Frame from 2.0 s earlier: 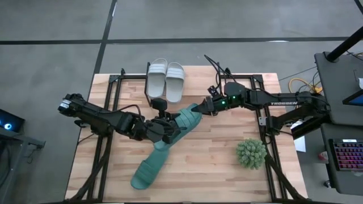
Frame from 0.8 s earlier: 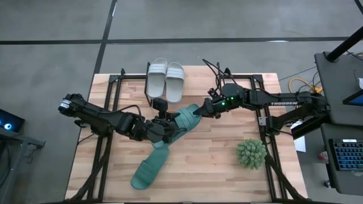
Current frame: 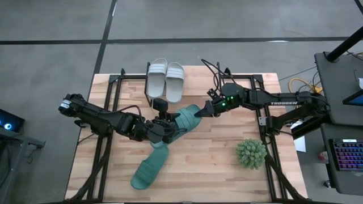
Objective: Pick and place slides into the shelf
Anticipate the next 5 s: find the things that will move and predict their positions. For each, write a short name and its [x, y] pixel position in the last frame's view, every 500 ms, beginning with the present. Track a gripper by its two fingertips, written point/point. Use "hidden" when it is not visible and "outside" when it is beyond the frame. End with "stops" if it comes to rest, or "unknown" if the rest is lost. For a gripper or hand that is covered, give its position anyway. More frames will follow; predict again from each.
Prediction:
green slide sandal: [177, 126] [178, 126] [180, 124] [188, 114] [196, 92] [206, 80] [208, 80] [208, 79] [206, 80] [201, 82] [196, 83]
robot's left gripper: [180, 113]/[180, 113] [180, 112]/[180, 115] [179, 110]/[180, 116] [167, 104]/[169, 110] [164, 100]/[168, 105] [170, 96]/[174, 101] [186, 100]/[187, 105] [192, 93]/[192, 96] [190, 83]/[191, 86] [190, 83]/[191, 86] [193, 86]/[193, 89]
robot's right gripper: [195, 116]/[195, 116] [195, 116]/[196, 116] [199, 114]/[199, 114] [207, 106]/[207, 105] [216, 88]/[216, 88] [225, 82]/[226, 81] [228, 82]/[228, 82] [229, 80]/[229, 79] [228, 81]/[229, 81] [221, 84]/[221, 83] [215, 86]/[216, 86]

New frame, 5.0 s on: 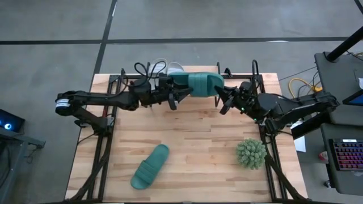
green slide sandal: [196, 83] [195, 84] [194, 85] [192, 89] [191, 92] [189, 93] [189, 93] [188, 93] [188, 94] [187, 96] [189, 100]
robot's left gripper: [193, 86]/[193, 89] [193, 87]/[194, 89] [193, 87]/[193, 87] [192, 88]/[192, 88] [190, 100]/[190, 100] [188, 96]/[188, 96] [187, 99]/[187, 99] [187, 98]/[187, 98] [187, 99]/[187, 99] [187, 101]/[187, 101] [188, 105]/[188, 105]
robot's right gripper: [215, 86]/[216, 86] [212, 88]/[213, 87] [213, 88]/[214, 87] [223, 85]/[226, 82] [233, 84]/[235, 82] [226, 99]/[228, 95] [218, 103]/[220, 100] [211, 102]/[213, 99] [204, 101]/[206, 98] [203, 103]/[205, 99] [203, 104]/[204, 100]

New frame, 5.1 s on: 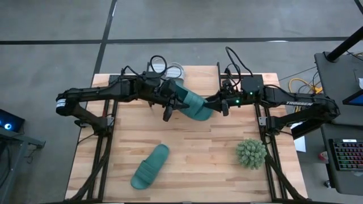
green slide sandal: [189, 101] [189, 100] [191, 100] [192, 100] [196, 94] [204, 87] [205, 78] [205, 69] [210, 67] stops
robot's left gripper: [189, 105]/[189, 105] [190, 105]/[190, 105] [190, 104]/[190, 104] [190, 103]/[190, 106] [189, 96]/[190, 104] [180, 79]/[183, 88] [178, 78]/[182, 88] [175, 74]/[180, 84] [179, 74]/[184, 83] [194, 78]/[197, 87] [203, 80]/[205, 88]
robot's right gripper: [203, 104]/[204, 101] [201, 109]/[201, 105] [201, 106]/[201, 106] [202, 105]/[203, 105] [209, 101]/[209, 101] [217, 95]/[217, 94] [216, 88]/[217, 88] [212, 83]/[213, 83] stops

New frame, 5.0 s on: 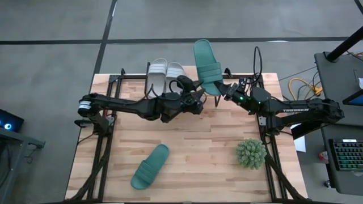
green slide sandal: [208, 68] [208, 70] [207, 70] [207, 70] [207, 70] [206, 73] [204, 70] [204, 72] [204, 74] [204, 75] [205, 77]
robot's left gripper: [203, 80]/[205, 88] [204, 79]/[204, 86] [206, 79]/[205, 86] [205, 76]/[204, 83] [205, 75]/[204, 81] [201, 72]/[201, 78] [199, 72]/[200, 78] [199, 73]/[199, 77] [199, 75]/[199, 75] stops
robot's right gripper: [214, 82]/[214, 82] [213, 84]/[213, 84] [213, 84]/[213, 84] [213, 85]/[213, 85] [212, 85]/[212, 85] [209, 89]/[210, 89] [208, 89]/[208, 89] [208, 91]/[208, 91] [208, 92]/[208, 92] stops

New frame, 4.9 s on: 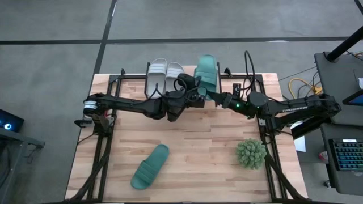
green slide sandal: [205, 78] [202, 74] [199, 71] [197, 71] [198, 77] [199, 82] [199, 84] [196, 80] [195, 80] stops
robot's left gripper: [199, 73]/[199, 73] [197, 72]/[197, 72] [194, 69]/[194, 69] [195, 70]/[195, 70] [195, 78]/[195, 78] [194, 82]/[194, 82] [195, 85]/[195, 85] [194, 82]/[194, 82] [192, 82]/[192, 82] [190, 84]/[190, 84] [191, 86]/[191, 87]
robot's right gripper: [207, 95]/[207, 94] [208, 94]/[208, 93] [212, 93]/[212, 93] [216, 91]/[215, 90] [219, 91]/[219, 90] [222, 89]/[222, 88] stops

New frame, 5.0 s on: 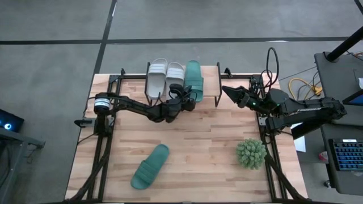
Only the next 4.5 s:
robot's left gripper: [191, 86]/[191, 87] [191, 84]/[193, 88] [192, 85]/[195, 89] [192, 86]/[195, 91] [191, 86]/[193, 91] [190, 84]/[193, 89] [186, 83]/[186, 83] [178, 78]/[178, 78] stops
robot's right gripper: [222, 88]/[222, 87] [222, 88]/[222, 87] [222, 89]/[222, 88] [222, 89]/[222, 88] [222, 89]/[222, 88] [221, 90]/[221, 88] [218, 88]/[220, 85] [214, 84]/[214, 84] [211, 84]/[211, 84] [207, 86]/[207, 86]

